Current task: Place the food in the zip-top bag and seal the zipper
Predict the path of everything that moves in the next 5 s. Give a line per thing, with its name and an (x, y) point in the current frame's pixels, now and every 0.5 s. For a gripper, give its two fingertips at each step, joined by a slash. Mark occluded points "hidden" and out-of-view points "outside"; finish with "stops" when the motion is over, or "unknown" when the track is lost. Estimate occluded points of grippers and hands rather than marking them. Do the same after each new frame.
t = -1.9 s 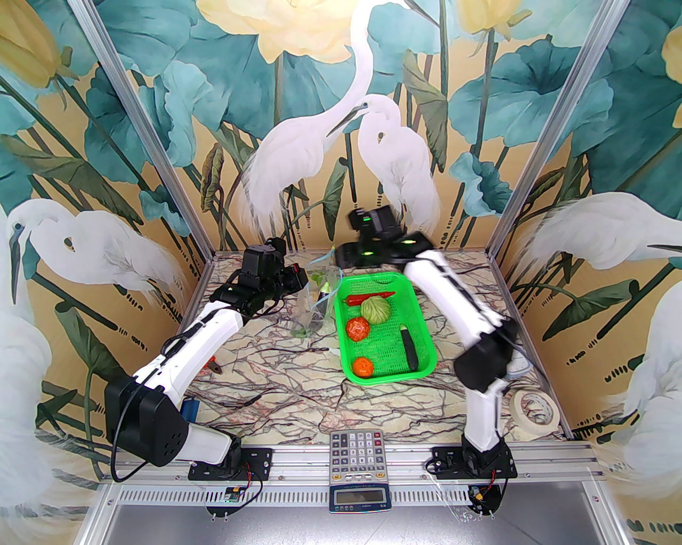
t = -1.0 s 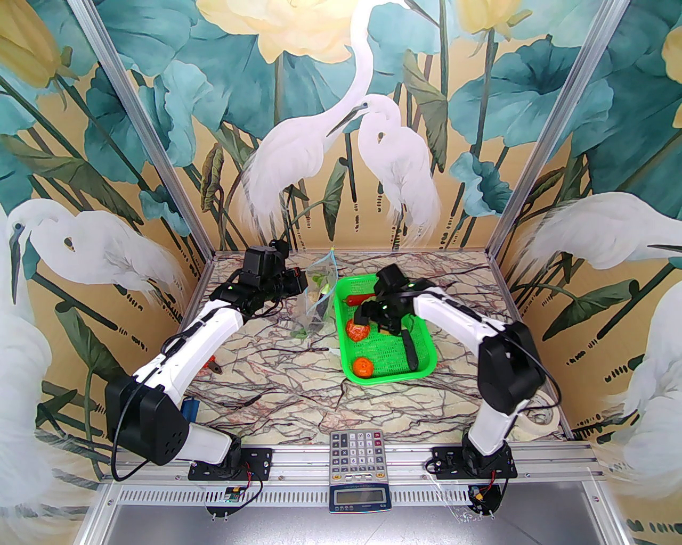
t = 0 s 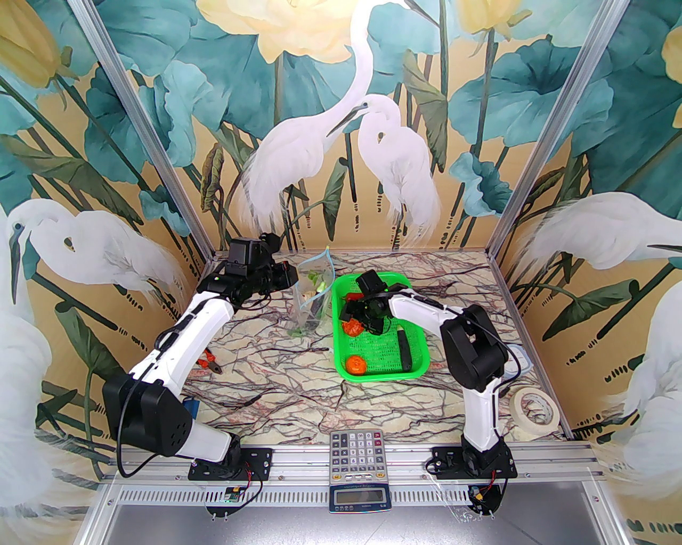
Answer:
red tomato: (353, 326) (361, 321) (368, 316) (368, 291) (344, 262) (320, 275) (319, 285) (311, 303) (306, 316) stops
right gripper: (341, 318)/(361, 330) (350, 314)/(369, 325) (360, 310)/(376, 321) (363, 286)/(373, 299) (343, 256)/(346, 272) (319, 267)/(323, 282) (316, 277)/(321, 291) (313, 276)/(319, 291) (345, 289)/(354, 302) (363, 315)/(377, 323) (356, 341)/(376, 343)

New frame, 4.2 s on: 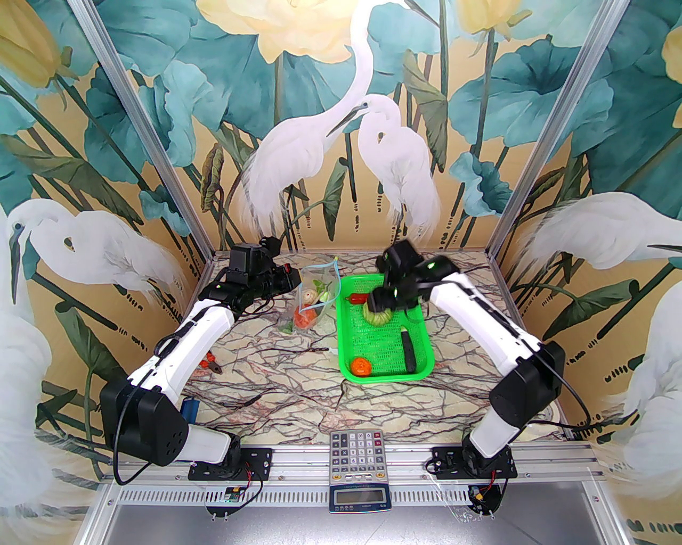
small orange: (360, 367) (361, 367) (361, 367) (363, 366) (369, 348) (375, 312) (352, 263) (322, 286) (320, 297) (318, 308) (319, 309)
right gripper: (367, 299)/(377, 311) (360, 325)/(376, 331) (353, 351)/(376, 351) (352, 366)/(375, 362) (358, 347)/(380, 344) (363, 310)/(384, 310) (338, 260)/(343, 274) (308, 279)/(315, 293) (306, 279)/(315, 294) (305, 280)/(314, 296) (351, 255)/(357, 272)

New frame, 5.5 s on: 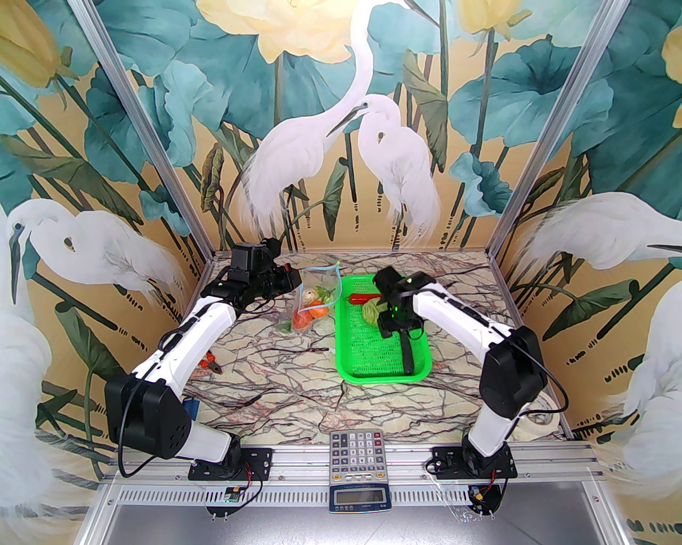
dark purple eggplant: (407, 352) (407, 352) (406, 352) (400, 349) (404, 349) (406, 349) (400, 347) (391, 343) (389, 343) (363, 308) (336, 274)
right gripper: (384, 334)/(406, 330) (384, 356)/(414, 352) (379, 358)/(409, 354) (367, 349)/(397, 345) (373, 345)/(403, 343) (380, 350)/(410, 347) (379, 352)/(408, 349) (375, 350)/(402, 349) (380, 347)/(399, 347) (355, 314)/(369, 318) (329, 282)/(340, 289)

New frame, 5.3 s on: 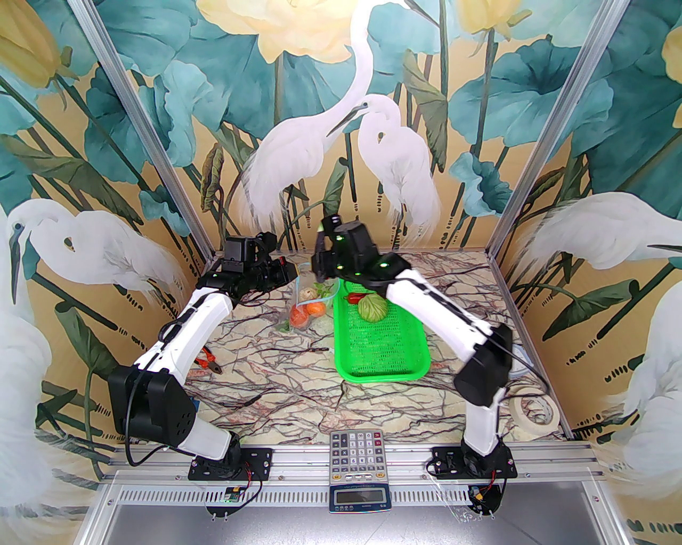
clear zip-top bag: (309, 298) (309, 298) (308, 298) (309, 297) (310, 297) (310, 297) (310, 297) (310, 297) (310, 297) (306, 295) (291, 286)
red tomato: (298, 316) (298, 316) (298, 316) (298, 316) (298, 316) (298, 316) (298, 316) (298, 316) (298, 316) (296, 315) (278, 312)
small orange: (314, 309) (314, 309) (314, 309) (313, 310) (313, 310) (313, 310) (313, 310) (313, 310) (313, 310) (311, 309) (294, 306)
dark purple eggplant: (321, 253) (311, 267) (316, 275) (319, 279) (320, 280) (320, 281) (320, 281) (320, 281) (320, 281) (315, 278) (297, 288)
left gripper: (297, 272)/(296, 277) (297, 272)/(296, 277) (297, 272)/(295, 277) (296, 272)/(295, 277) (296, 272)/(295, 277) (296, 272)/(295, 277) (296, 272)/(295, 277) (296, 272)/(295, 277) (296, 272)/(295, 277) (296, 274)/(295, 278) (276, 260)/(275, 264)
right gripper: (313, 262)/(323, 271) (302, 274)/(314, 282) (301, 276)/(317, 290) (333, 258)/(346, 274) (357, 272)/(377, 279) (360, 294)/(387, 295) (364, 308)/(390, 309) (357, 295)/(374, 302) (341, 277)/(350, 288) (330, 268)/(335, 279) (323, 248)/(326, 257)

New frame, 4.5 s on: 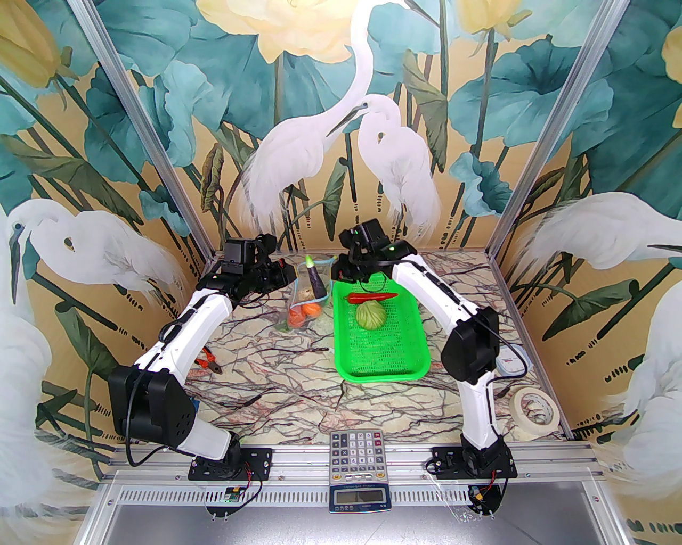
clear zip-top bag: (306, 295) (291, 286) (288, 294) (289, 302) (289, 301) (289, 301) (289, 302) (290, 302) (291, 303) (293, 304) (302, 308)
red tomato: (296, 315) (278, 312) (269, 316) stops
small orange: (311, 309) (294, 306) (286, 318) (285, 327) (285, 327) (285, 327) (285, 327) (285, 327) (285, 328) (286, 328) (291, 330)
dark purple eggplant: (315, 278) (297, 288) (294, 304) (297, 312) (296, 312) (296, 312) (297, 312) (297, 312) (298, 313) (302, 312) (311, 314)
green cabbage: (371, 315) (371, 314) (371, 314) (371, 314) (370, 321) (369, 332) (368, 337) (368, 334) stops
left gripper: (296, 274)/(295, 278) (276, 260)/(275, 264) (277, 271)/(276, 275) (282, 283)/(281, 288) (282, 284)/(281, 288) (282, 284)/(281, 288) (283, 284)/(282, 288) (283, 282)/(282, 288) (284, 281)/(283, 288) (285, 277)/(284, 288) (304, 274)/(301, 290)
right gripper: (330, 268)/(335, 279) (323, 248)/(326, 257) (324, 261)/(327, 270) (350, 277)/(357, 286) (365, 289)/(378, 296) (363, 306)/(385, 312) (360, 319)/(388, 322) (357, 323)/(385, 324) (354, 326)/(383, 326) stops

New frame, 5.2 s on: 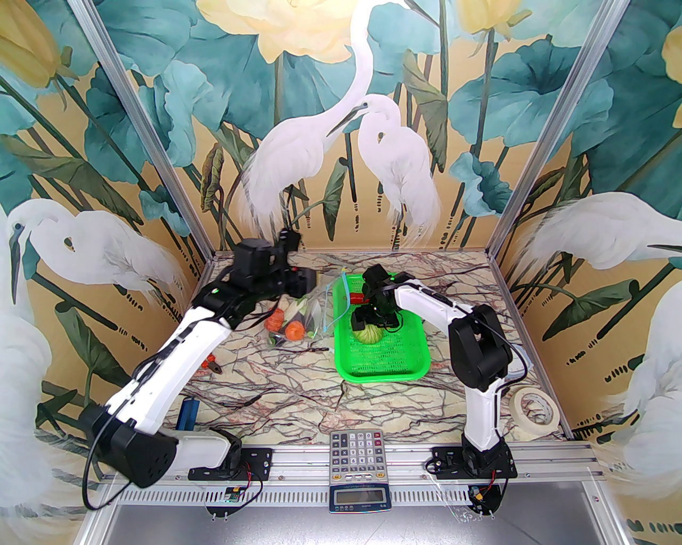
clear zip-top bag: (306, 311) (307, 311) (307, 311) (307, 311) (302, 309) (297, 309) (296, 308) stops
dark purple eggplant: (315, 316) (317, 316) (317, 316) (317, 316) (312, 314) (309, 313) (307, 312) (306, 312) (298, 313) stops
green cabbage: (368, 329) (368, 329) (368, 329) (368, 329) (368, 329) (371, 325) (363, 305) (334, 272) (322, 291) (314, 284) (313, 291)
left gripper: (315, 272)/(312, 291) (345, 286)/(336, 303) (339, 285)/(330, 303) (338, 285)/(329, 302) (317, 290)/(313, 297) (304, 289)/(301, 295) (302, 287)/(299, 294) (302, 284)/(299, 291) (298, 278)/(297, 282) stops
right gripper: (354, 328)/(382, 327) (354, 328)/(382, 327) (354, 328)/(382, 327) (355, 327)/(382, 327) (357, 327)/(382, 327) (362, 322)/(385, 323) (357, 300)/(374, 306) (335, 263)/(341, 279) (321, 279)/(327, 293) (310, 272)/(317, 286) (303, 280)/(309, 295)

